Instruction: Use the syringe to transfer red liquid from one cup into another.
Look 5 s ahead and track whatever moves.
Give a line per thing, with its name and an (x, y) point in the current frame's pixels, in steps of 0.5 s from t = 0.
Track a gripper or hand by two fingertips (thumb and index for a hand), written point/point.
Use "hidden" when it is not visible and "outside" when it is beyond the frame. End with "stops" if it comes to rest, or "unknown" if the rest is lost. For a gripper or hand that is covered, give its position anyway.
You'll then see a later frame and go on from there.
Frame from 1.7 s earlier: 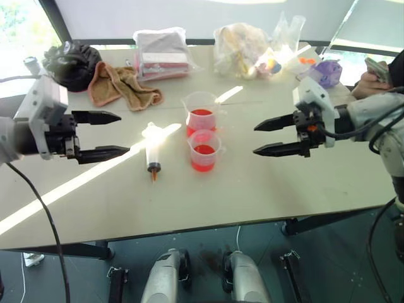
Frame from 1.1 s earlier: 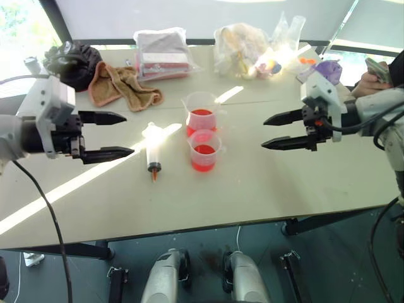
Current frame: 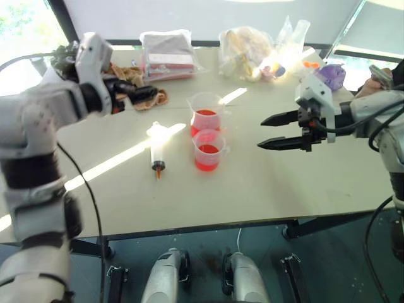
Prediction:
clear syringe with orange tip: (157, 148) hidden hidden hidden hidden (150, 131) (177, 30) (202, 44) (204, 81) (203, 95) (204, 97)
smartphone: (382, 76) (383, 76) (383, 75) (384, 75) (384, 76) (384, 77) (386, 79) (386, 79) hidden hidden (378, 85)
left gripper: (135, 86)/(158, 91) (138, 106)/(161, 109) (142, 126)/(164, 127) (143, 139)/(164, 139) (142, 137)/(161, 137) (139, 123)/(156, 122) (165, 23)/(187, 23) (199, 27)/(218, 34) (203, 65)/(218, 70) (203, 82)/(216, 86) (204, 83)/(217, 88)
right gripper: (260, 124)/(257, 145) (259, 123)/(256, 144) (259, 122)/(254, 143) (258, 122)/(253, 143) (258, 123)/(253, 144) (258, 124)/(253, 145) (252, 120)/(245, 141) (253, 102)/(239, 122) (259, 56)/(239, 68) (247, 46)/(229, 52) (222, 63)/(210, 65)
human hand: (374, 75)/(381, 86) (378, 72)/(382, 86) (382, 68)/(383, 85) (385, 67)/(383, 85) (385, 69)/(384, 86) (386, 70)/(384, 87) (386, 70)/(385, 88) (388, 71)/(385, 88) outside outside (376, 73)/(372, 87)

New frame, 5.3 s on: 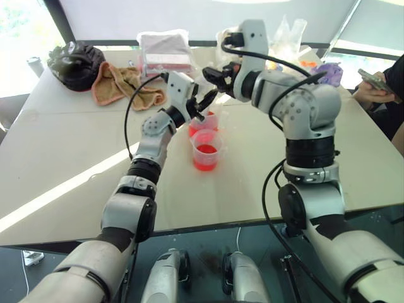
clear syringe with orange tip: (204, 97) (205, 97) (203, 97) (205, 96) (206, 95) (211, 92) (210, 88) (205, 60) (204, 58) (212, 94) (213, 104)
left gripper: (204, 84)/(218, 89) (205, 83)/(218, 88) (203, 83)/(217, 88) (204, 84)/(218, 90) (205, 86)/(219, 91) (208, 92)/(222, 97) (207, 88)/(221, 94) (201, 46)/(221, 50) (200, 42)/(222, 47) (209, 82)/(228, 91) (212, 92)/(230, 101)
right gripper: (213, 69)/(203, 70) (211, 68)/(205, 71) (208, 67)/(203, 69) (208, 59)/(203, 62) (208, 51)/(204, 54) (209, 28)/(205, 31) (217, 22)/(211, 25) (251, 27)/(244, 30) (256, 43)/(248, 46) (245, 50)/(235, 53) (223, 60)/(215, 62)
human hand: (377, 73)/(372, 87) (383, 74)/(375, 86) (376, 70)/(375, 86) (376, 71)/(374, 86) (377, 71)/(374, 87) (377, 74)/(375, 88) (380, 77)/(382, 92) outside outside outside (380, 71)/(375, 84)

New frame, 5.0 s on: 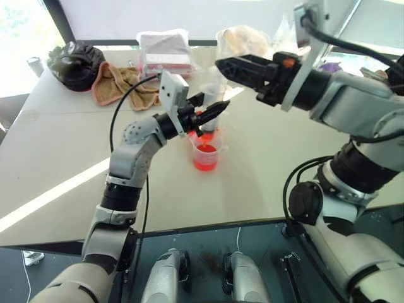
clear syringe with orange tip: (213, 104) (214, 107) (210, 110) (203, 112) (203, 112) (206, 115) (209, 118) (211, 117) (213, 116) (217, 100) (216, 98)
smartphone: (376, 77) (376, 77) (375, 77) (375, 76) (377, 76) (377, 76) (378, 76) (378, 77) (378, 78) (385, 81) (385, 83)
left gripper: (212, 92)/(230, 101) (214, 94)/(233, 104) (210, 97)/(229, 106) (201, 98)/(220, 108) (201, 98)/(220, 107) (205, 98)/(224, 108) (209, 99)/(227, 109) (212, 98)/(230, 109) (213, 96)/(232, 107) (215, 83)/(235, 95) (215, 76)/(235, 88)
right gripper: (223, 60)/(215, 62) (217, 68)/(209, 71) (211, 70)/(205, 72) (204, 69)/(198, 72) (202, 70)/(197, 73) (206, 73)/(200, 75) (210, 78)/(204, 80) (214, 77)/(207, 80) (213, 76)/(206, 79) (247, 90)/(235, 95) (261, 107)/(247, 117)
human hand: (380, 71)/(375, 84) (380, 72)/(375, 84) (380, 71)/(375, 83) (380, 69)/(375, 83) (379, 68)/(375, 83) (380, 69)/(376, 83) (382, 72)/(377, 84) (383, 73)/(378, 85) (383, 73)/(378, 86) (388, 75)/(384, 89) (388, 76)/(384, 90)

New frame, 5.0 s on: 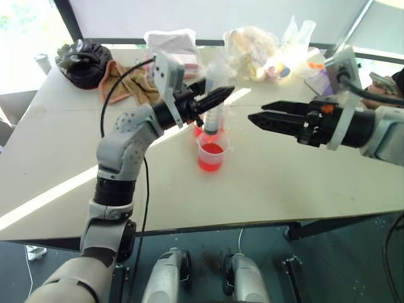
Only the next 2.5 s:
clear syringe with orange tip: (216, 98) (183, 110) (150, 122) (143, 130) (150, 136) (158, 143)
left gripper: (215, 76)/(235, 88) (179, 97)/(198, 106) (143, 118)/(162, 124) (130, 122)/(149, 126) (128, 118)/(145, 120) (127, 114)/(141, 114)
right gripper: (261, 107)/(247, 117) (258, 110)/(244, 121) (254, 113)/(241, 125) (252, 118)/(240, 132) (252, 123)/(241, 139) (252, 128)/(242, 145)

